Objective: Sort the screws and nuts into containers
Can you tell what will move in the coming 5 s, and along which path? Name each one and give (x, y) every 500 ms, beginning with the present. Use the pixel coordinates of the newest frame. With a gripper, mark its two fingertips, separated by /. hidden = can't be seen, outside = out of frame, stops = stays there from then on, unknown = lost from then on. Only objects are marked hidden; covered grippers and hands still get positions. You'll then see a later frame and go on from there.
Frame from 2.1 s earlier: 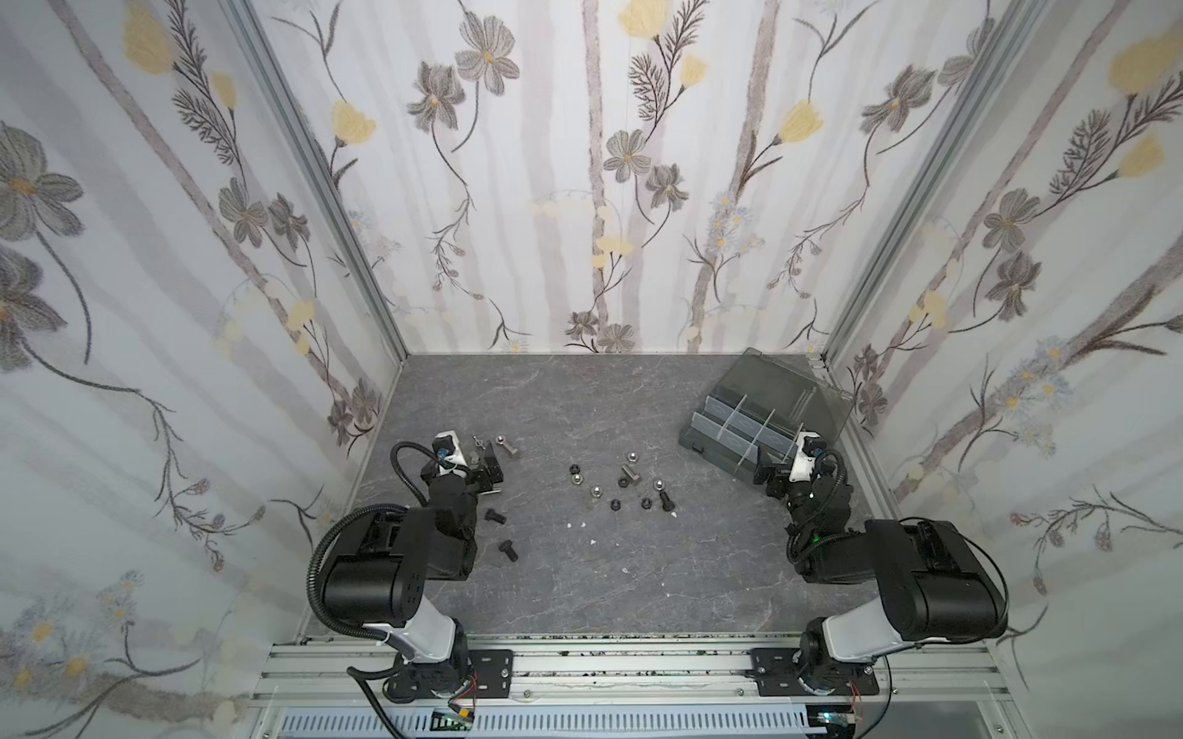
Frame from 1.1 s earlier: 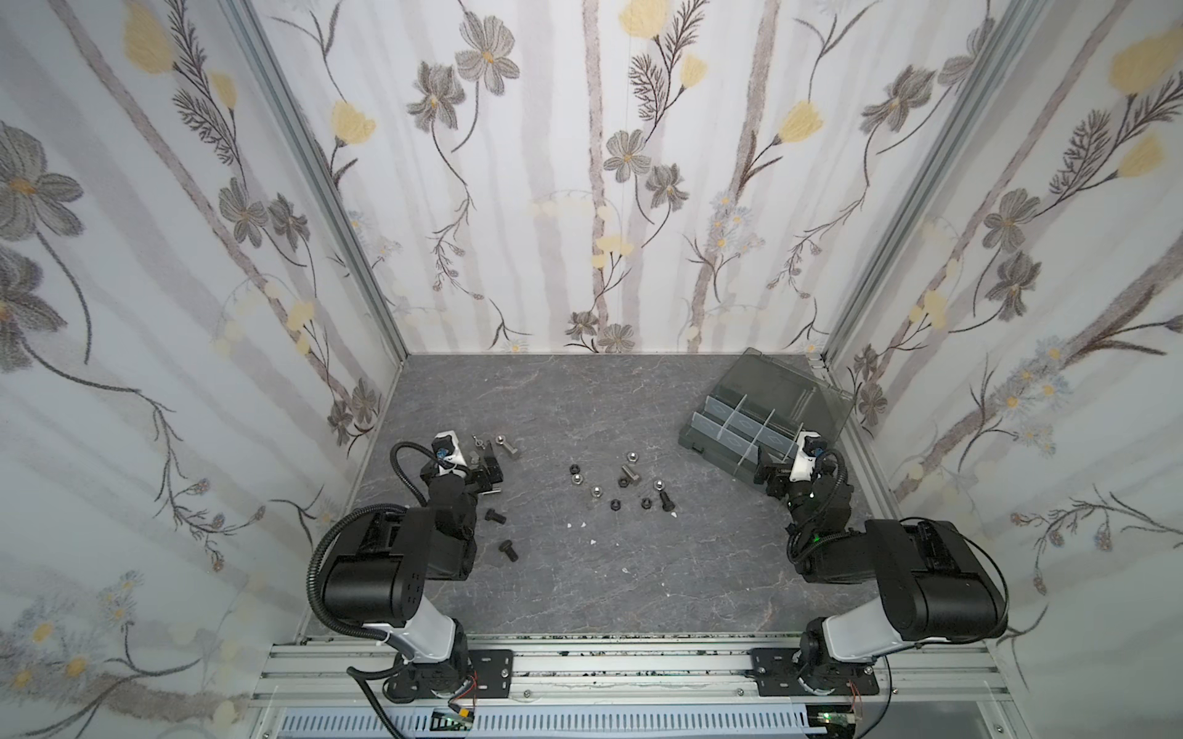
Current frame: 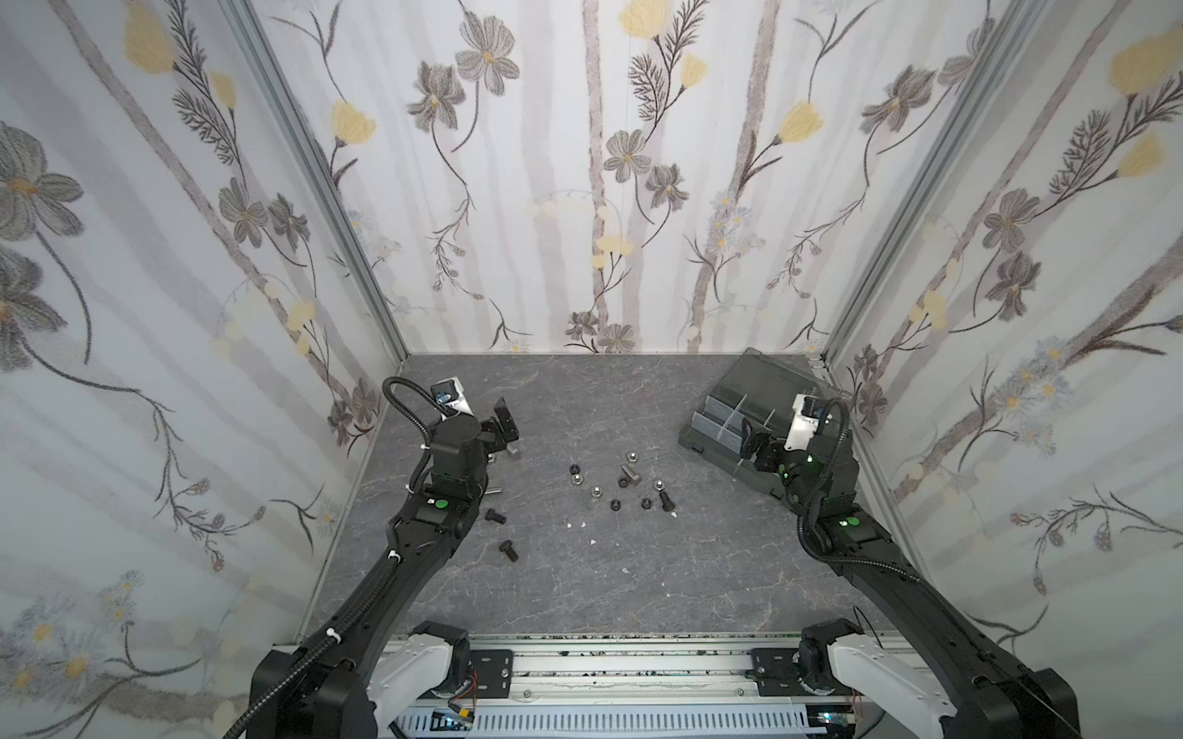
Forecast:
robot's left gripper: (449, 413)/(498, 401) (475, 457)/(523, 444) (491, 474)/(536, 462) (498, 479)/(541, 467) (499, 479)/(542, 467) (499, 476)/(543, 464) (502, 476)/(545, 465) (507, 483)/(550, 472) (512, 480)/(556, 470) (513, 479)/(557, 470) (502, 460)/(546, 449)
robot's right gripper: (747, 418)/(790, 424) (666, 470)/(696, 460) (640, 479)/(660, 471) (631, 483)/(648, 475) (629, 482)/(644, 475) (632, 476)/(638, 474) (643, 464)/(650, 461) (696, 428)/(703, 428) (713, 413)/(720, 414) (713, 406)/(720, 407) (712, 399)/(730, 401)

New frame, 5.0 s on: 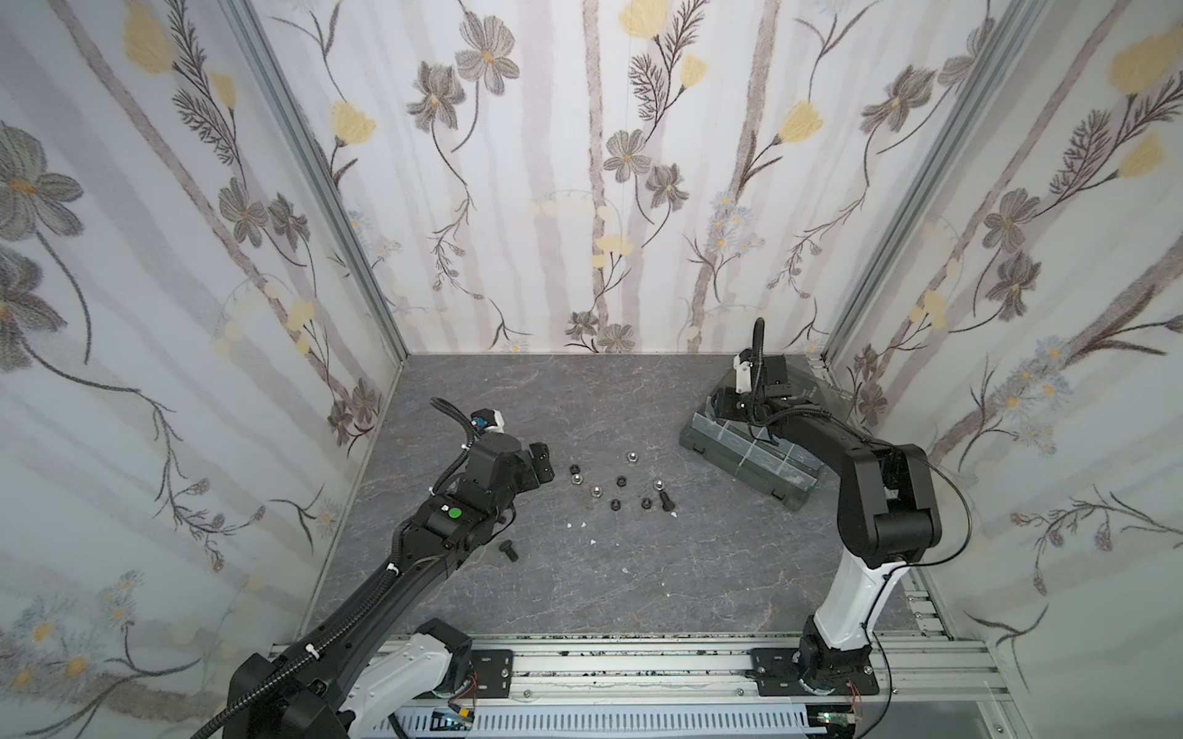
robot's left gripper: (502, 460)/(546, 449) (480, 474)/(515, 461) (473, 494)/(508, 484) (477, 497)/(505, 490) (483, 495)/(500, 490) (503, 476)/(521, 473) (576, 440)/(593, 441) (654, 412)/(670, 414) (646, 408)/(663, 409) (608, 413)/(626, 414) (579, 423)/(598, 422)
robot's right gripper: (712, 399)/(730, 401) (692, 425)/(715, 426) (681, 419)/(705, 419) (677, 416)/(702, 415) (677, 414)/(702, 414) (678, 414)/(703, 413) (696, 439)/(720, 441) (726, 441)/(750, 446) (706, 442)/(730, 449) (684, 431)/(710, 436) (649, 445)/(676, 446)

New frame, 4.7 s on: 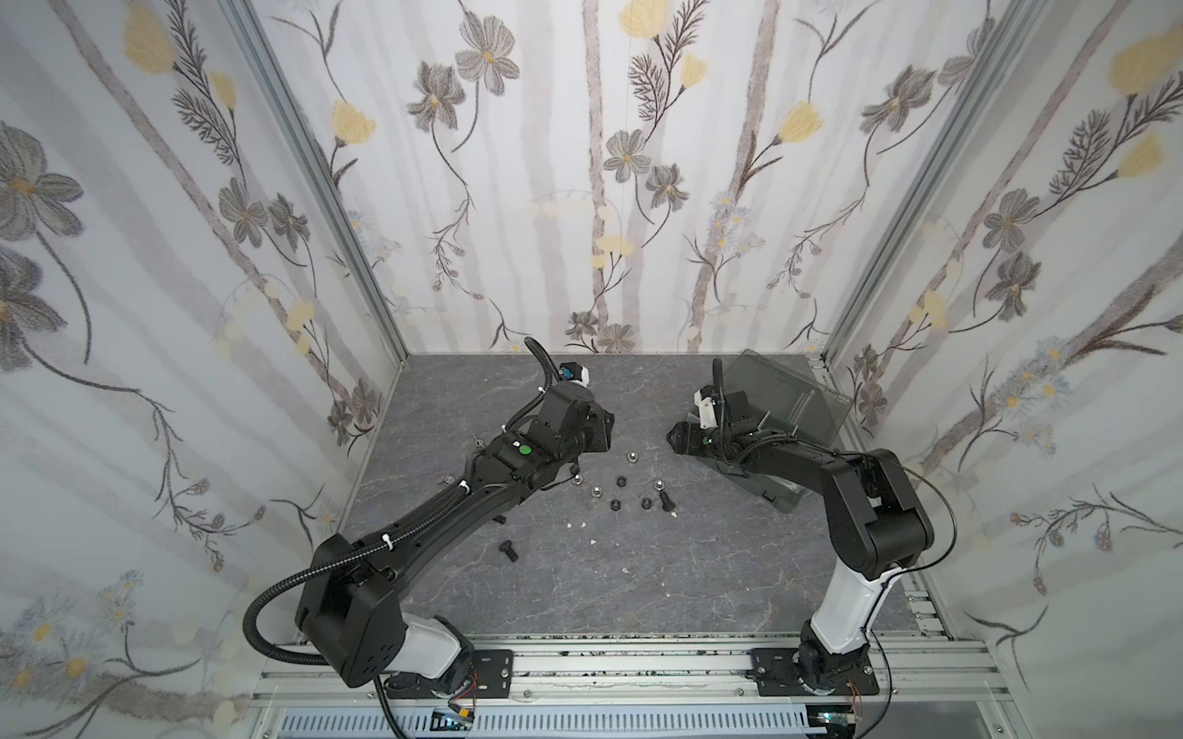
grey compartment organizer box: (760, 429) (737, 443) stops
robot's left gripper: (592, 418)/(610, 418) (576, 423)/(594, 422) (612, 416)/(630, 417) (664, 416)/(681, 420) (682, 421)/(698, 425) (672, 422)/(696, 428) (644, 401)/(681, 407) (546, 413)/(594, 411) (486, 435)/(536, 429) (476, 458)/(525, 455) (478, 464)/(528, 464)
robot's right gripper: (668, 436)/(695, 439) (636, 450)/(662, 451) (658, 424)/(685, 426) (712, 443)/(737, 450) (726, 441)/(751, 447) (725, 442)/(750, 448) (709, 436)/(735, 439) (628, 441)/(656, 437) (562, 434)/(587, 428) (519, 444)/(541, 435) (503, 453)/(524, 443)

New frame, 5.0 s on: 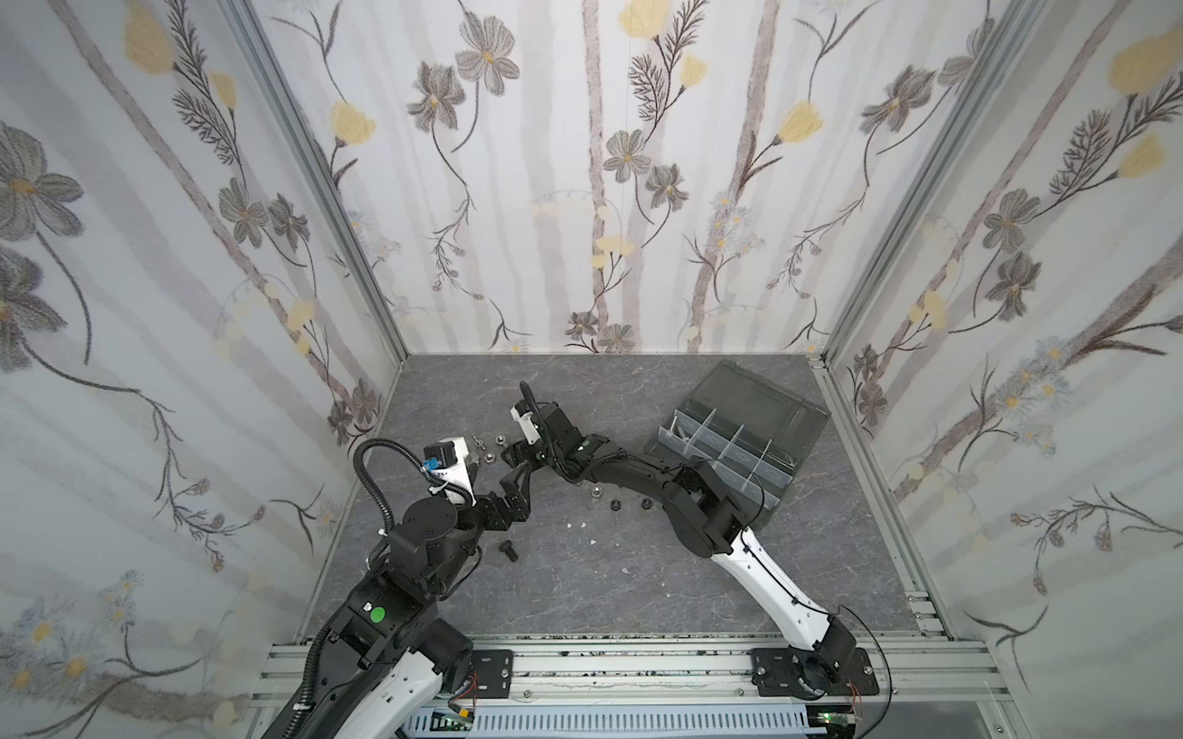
silver bolt: hidden hidden hidden hidden (559, 442) (637, 427) (677, 421) hidden hidden hidden hidden
robot's left gripper: (479, 465)/(528, 465) (478, 465)/(528, 466) (474, 465)/(524, 465) (471, 465)/(521, 464) (469, 465)/(520, 462) (481, 470)/(532, 467) (496, 481)/(544, 481) (493, 485)/(540, 483) (491, 487)/(537, 483) (489, 492)/(522, 485) (482, 506)/(517, 497)
robot's right gripper: (502, 453)/(523, 444) (501, 455)/(520, 445) (508, 456)/(517, 450) (519, 459)/(526, 454) (556, 450)/(563, 447) (638, 435)/(646, 433) (679, 426)/(687, 425) (676, 426)/(683, 427) (671, 422)/(688, 423) (684, 418)/(701, 419) (681, 433)/(699, 432)

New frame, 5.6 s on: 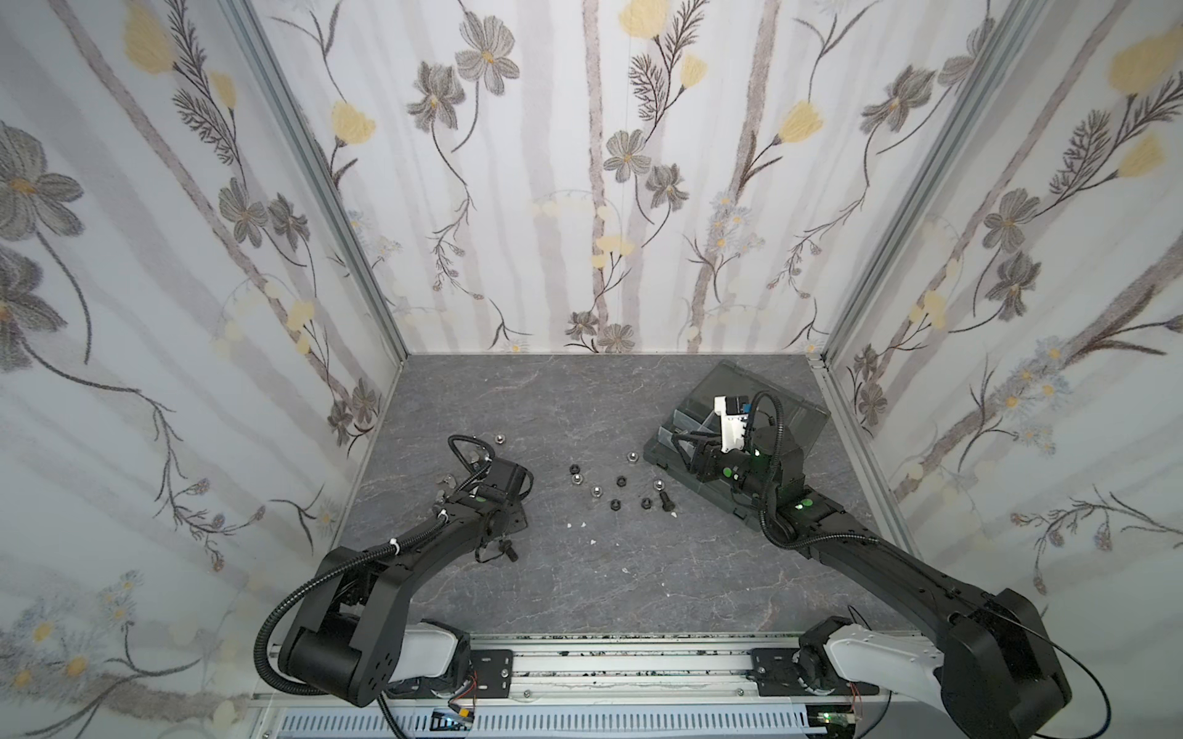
robot's left gripper: (484, 527)/(514, 517) (492, 517)/(509, 511) (501, 513)/(507, 511) (511, 490)/(517, 488) (564, 452)/(569, 451) (624, 434)/(629, 433) (687, 427)/(691, 427) (708, 436)/(712, 437) (705, 429)/(725, 430) (672, 396)/(703, 399) (588, 406)/(632, 407)
robot's right gripper: (673, 438)/(689, 435) (671, 438)/(687, 436) (670, 439)/(686, 436) (667, 444)/(682, 442) (688, 442)/(702, 444) (711, 438)/(724, 442) (722, 437)/(735, 442) (724, 437)/(737, 442) (726, 430)/(739, 435) (704, 436)/(717, 436) (678, 473)/(695, 471)

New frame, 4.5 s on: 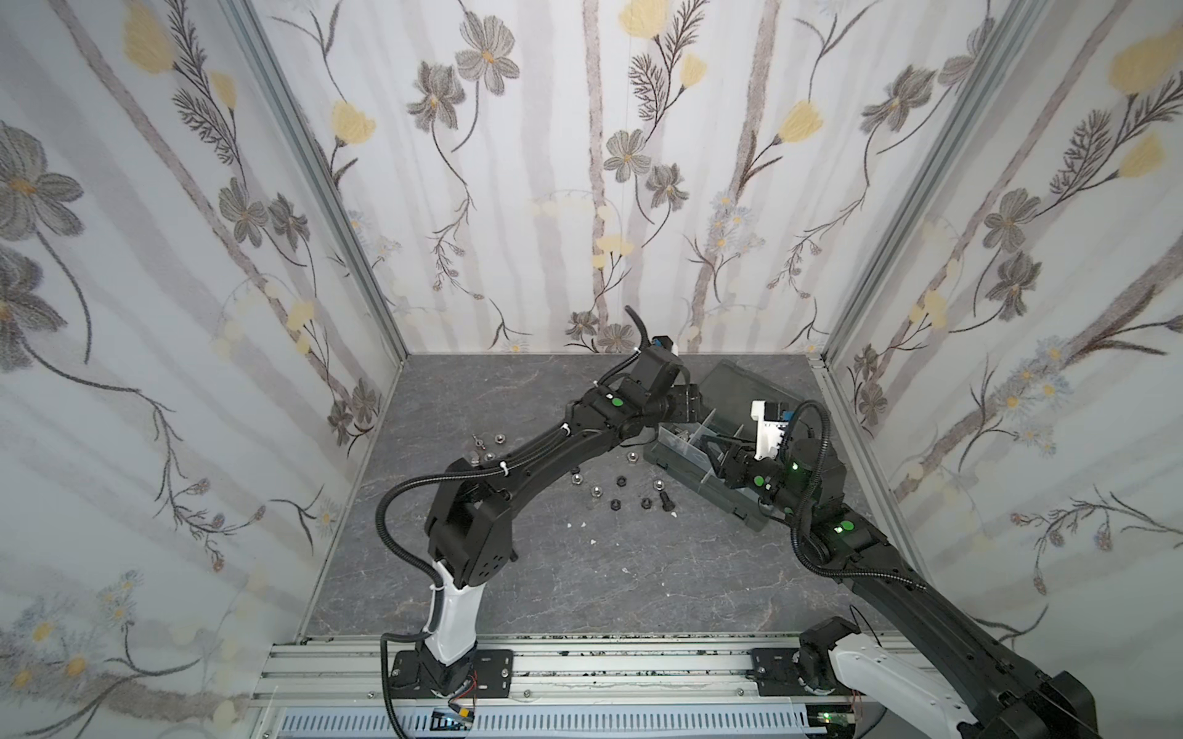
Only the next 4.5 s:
robot's left gripper: (672, 396)/(703, 399) (588, 406)/(632, 407) (520, 426)/(570, 425) (496, 455)/(546, 455) (493, 459)/(543, 460) stops
robot's right gripper: (704, 436)/(717, 436) (678, 473)/(695, 471) (668, 484)/(684, 481) (663, 493)/(677, 489) (660, 498)/(673, 495) (659, 497)/(667, 494) (659, 484)/(664, 483) (687, 440)/(692, 440) (703, 429)/(708, 429) (701, 427)/(715, 428)

